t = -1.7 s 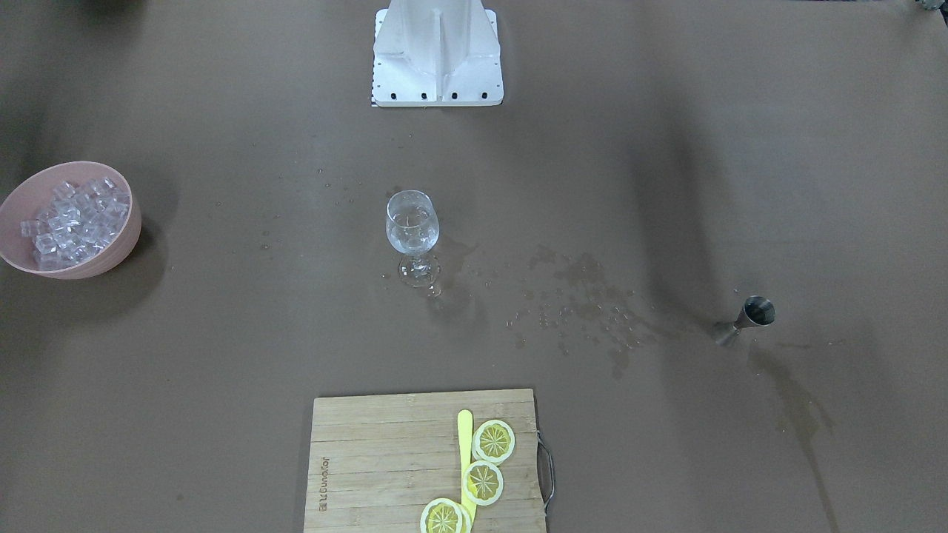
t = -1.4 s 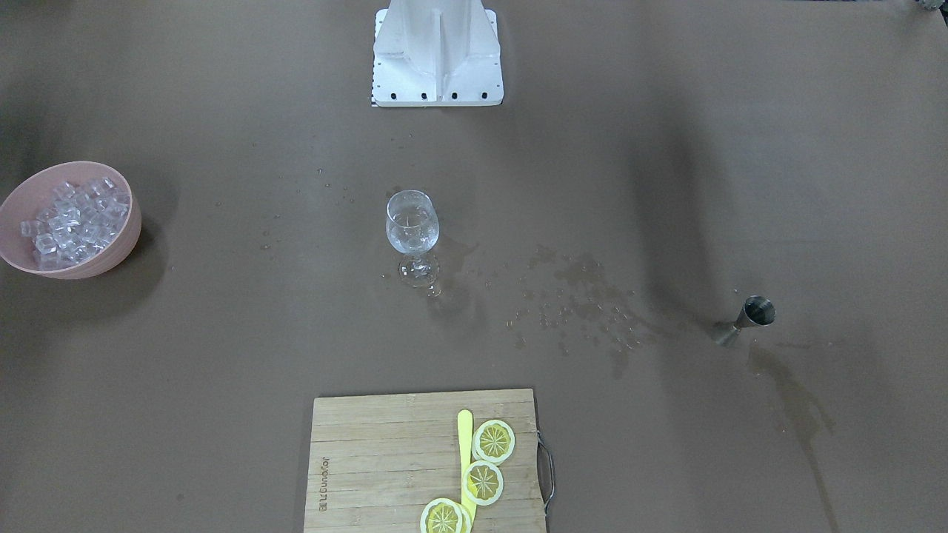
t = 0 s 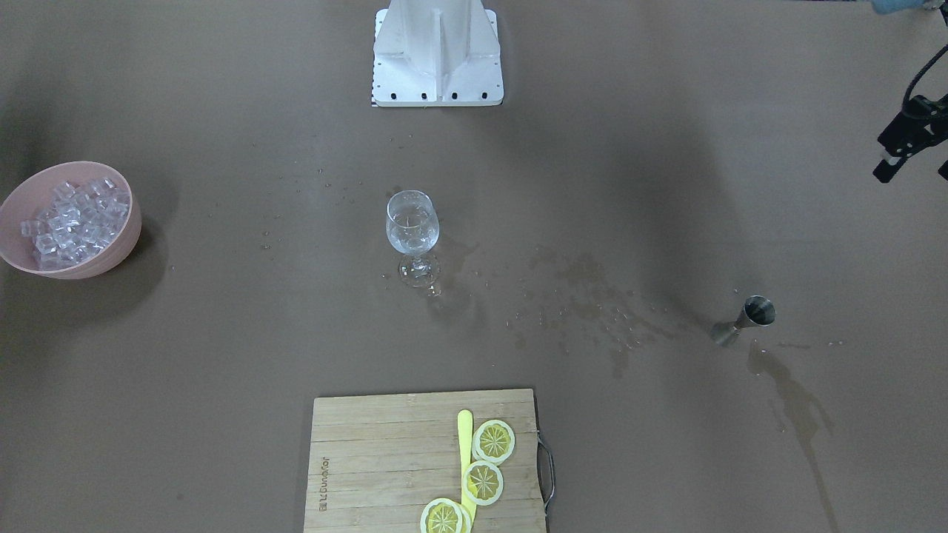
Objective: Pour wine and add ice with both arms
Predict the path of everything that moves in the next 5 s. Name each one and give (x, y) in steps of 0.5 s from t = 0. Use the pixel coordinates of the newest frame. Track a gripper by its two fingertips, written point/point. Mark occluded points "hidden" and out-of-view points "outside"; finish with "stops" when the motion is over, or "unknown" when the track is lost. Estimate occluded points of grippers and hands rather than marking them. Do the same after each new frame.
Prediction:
steel jigger: (744, 320) (744, 320) (744, 320) (744, 320) (744, 320) (744, 320) (744, 320) (744, 320) (746, 317) (751, 311) (756, 305)
robot's left gripper: (944, 178)/(883, 179) (837, 209)/(782, 217) (785, 229)/(734, 244) (769, 256)/(719, 272) (748, 286)/(700, 303) (754, 290)/(706, 308) (760, 297)/(712, 316) (771, 321)/(724, 343) (780, 327)/(734, 350) (776, 331)/(733, 351) (761, 339)/(751, 344)

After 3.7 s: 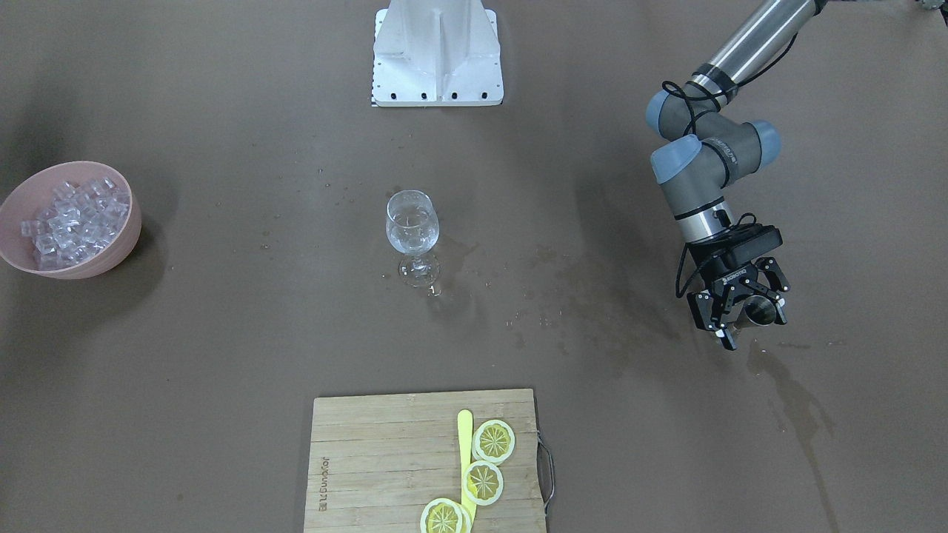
steel jigger: (744, 320) (748, 314) (753, 308) (758, 302) (690, 266) (618, 228) (507, 188) (473, 171) (444, 157) (415, 142) (413, 145)
robot's left gripper: (779, 324)/(732, 347) (778, 329)/(732, 351) (769, 339)/(743, 351) (762, 326)/(752, 331) (746, 293)/(733, 296) (619, 264)/(605, 264) (503, 224)/(489, 221) (460, 204)/(446, 200) (442, 182)/(429, 179) (424, 166)/(411, 162) (427, 169)/(414, 165)

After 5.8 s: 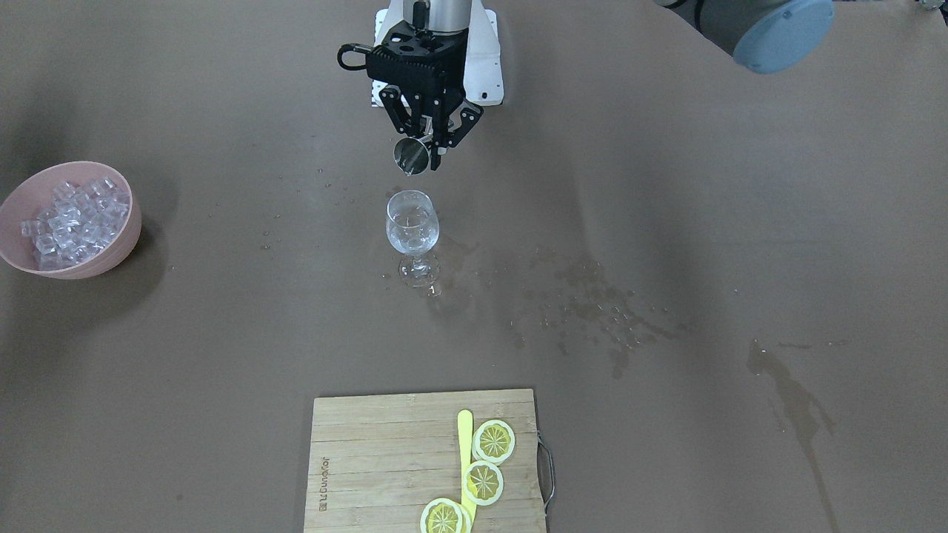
steel jigger: (416, 152) (419, 152) (420, 149) (419, 143) (418, 142) (419, 144) (489, 154) (559, 163) (629, 173) (700, 184) (710, 205)
robot's left gripper: (439, 167)/(427, 163) (446, 164)/(434, 160) (444, 155)/(431, 152) (452, 148)/(440, 145) (445, 149)/(434, 146) (449, 152)/(438, 149) (458, 151)/(446, 147) (530, 184)/(515, 180) (667, 192)/(650, 191) (731, 216)/(716, 218) (700, 241)/(688, 244)

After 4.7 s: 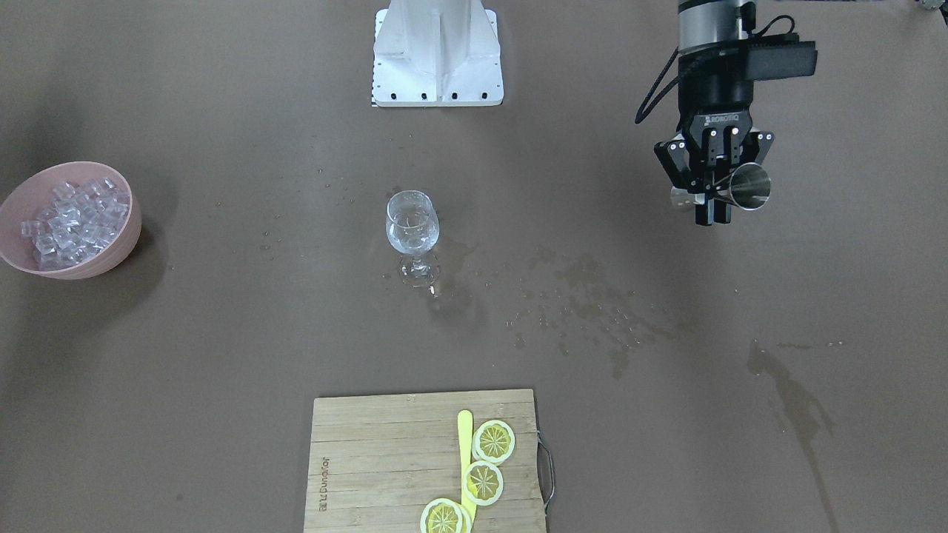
steel jigger: (726, 188) (701, 215) (676, 242) (667, 253) (661, 261) (656, 268) (650, 272) (644, 275) stops
robot's left gripper: (720, 225)/(706, 227) (695, 251)/(683, 255) (679, 271)/(668, 275) (678, 285)/(668, 289) (670, 295)/(660, 299) (665, 294)/(655, 298) (661, 294)/(650, 298) (668, 287)/(638, 300) (675, 266)/(628, 284) (689, 221)/(637, 235) (711, 217)/(649, 225)

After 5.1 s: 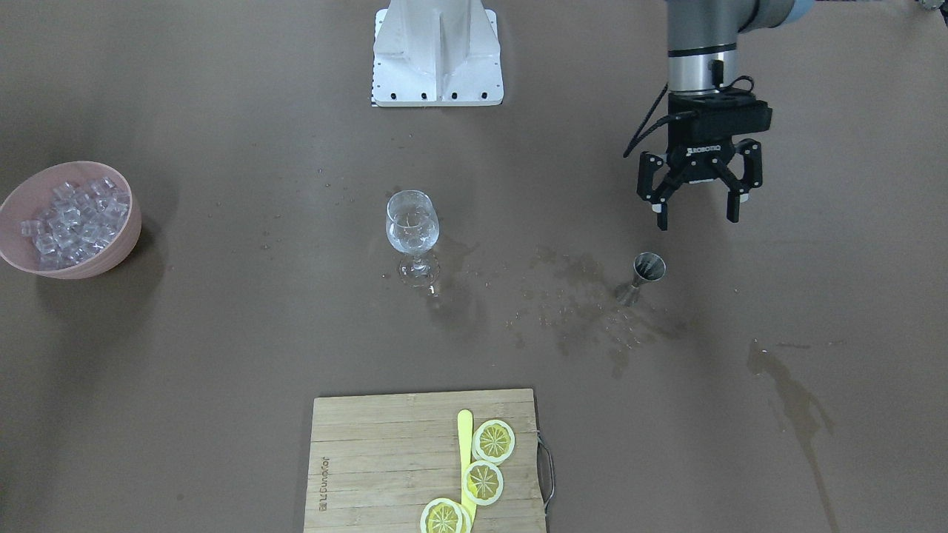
clear ice cube: (68, 218) (68, 218) (68, 218) (68, 218) (68, 218) (68, 218) (65, 215) (71, 210) (178, 205) (284, 201) (383, 198)
robot's left gripper: (729, 222)/(665, 229) (843, 250)/(770, 246) (893, 268)/(816, 258) (897, 270)/(819, 259) (897, 270)/(819, 260) (898, 271)/(820, 260) (901, 271)/(822, 261) (921, 277)/(841, 269) outside/(909, 296) outside/(945, 301) outside/(944, 300)
robot's right gripper: outside (33, 207)/outside (77, 202)/(15, 211) (93, 207)/(35, 217) (89, 212)/(50, 219) (84, 214)/(54, 220) (73, 213)/(57, 217) (80, 210)/(62, 215) (194, 217)/(176, 222) (350, 203)/(334, 207) (393, 193)/(377, 198)

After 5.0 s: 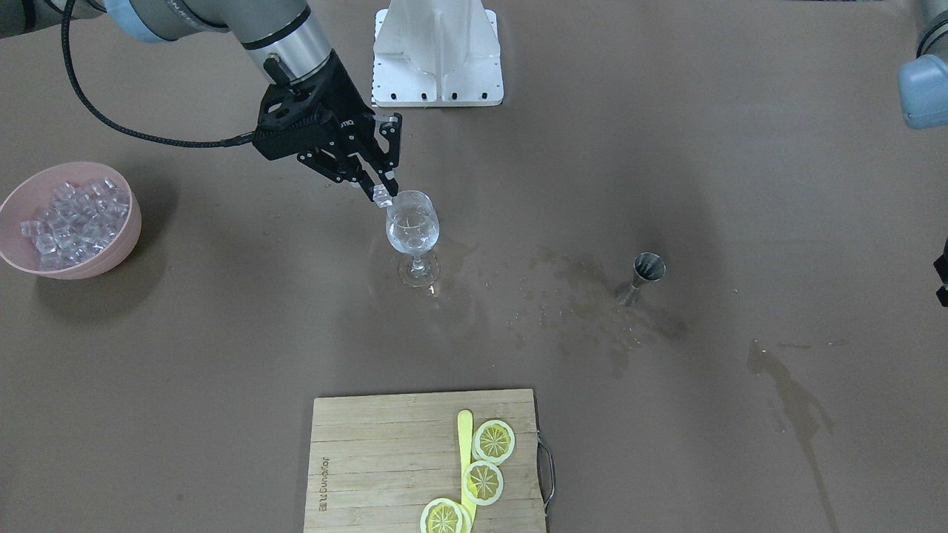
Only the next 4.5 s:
clear ice cube: (382, 197) (393, 210) (405, 223) (413, 232) stops
robot's left gripper: outside/(944, 300) outside/(944, 302) outside/(944, 304) outside outside outside outside outside stops
robot's right gripper: (390, 193)/(374, 198) (409, 193)/(394, 198) (424, 180)/(379, 193) (335, 166)/(272, 182) (116, 190)/(40, 204) outside outside outside outside outside

